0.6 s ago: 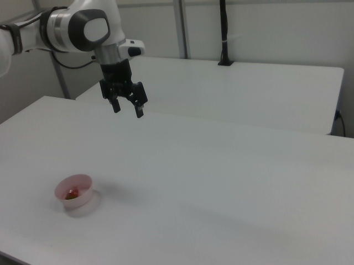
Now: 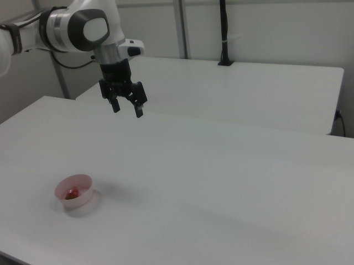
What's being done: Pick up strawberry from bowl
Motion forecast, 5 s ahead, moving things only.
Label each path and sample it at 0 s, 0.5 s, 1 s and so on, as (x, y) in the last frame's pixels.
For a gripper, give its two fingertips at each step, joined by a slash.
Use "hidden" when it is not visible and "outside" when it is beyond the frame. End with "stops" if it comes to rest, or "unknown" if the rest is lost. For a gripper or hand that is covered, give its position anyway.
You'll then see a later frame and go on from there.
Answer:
gripper: (141, 116)/(120, 112) (141, 116)/(120, 112) (142, 116)/(120, 113) (143, 116)/(121, 113) (142, 115)/(121, 112) (126, 120)/(105, 118) (98, 148)/(75, 145) (84, 169)/(62, 166) (79, 184)/(60, 181) (83, 192)/(65, 189) (83, 195)/(70, 193)

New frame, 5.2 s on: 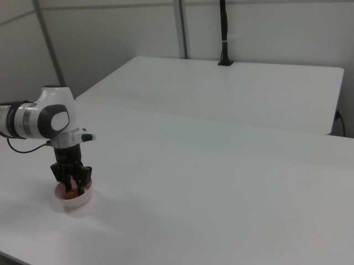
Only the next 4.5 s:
red strawberry: (72, 194) (72, 195) (72, 195) (72, 195) (71, 194) (74, 182) (85, 152) (110, 149) (145, 163) (166, 172)
gripper: (82, 195)/(71, 194) (82, 194)/(71, 192) (81, 190)/(69, 189) (83, 193)/(64, 191) (79, 202)/(66, 201) (79, 198)/(69, 198) (79, 157)/(69, 155) (130, 159)/(120, 157) (171, 177)/(161, 175) (175, 162)/(154, 156)

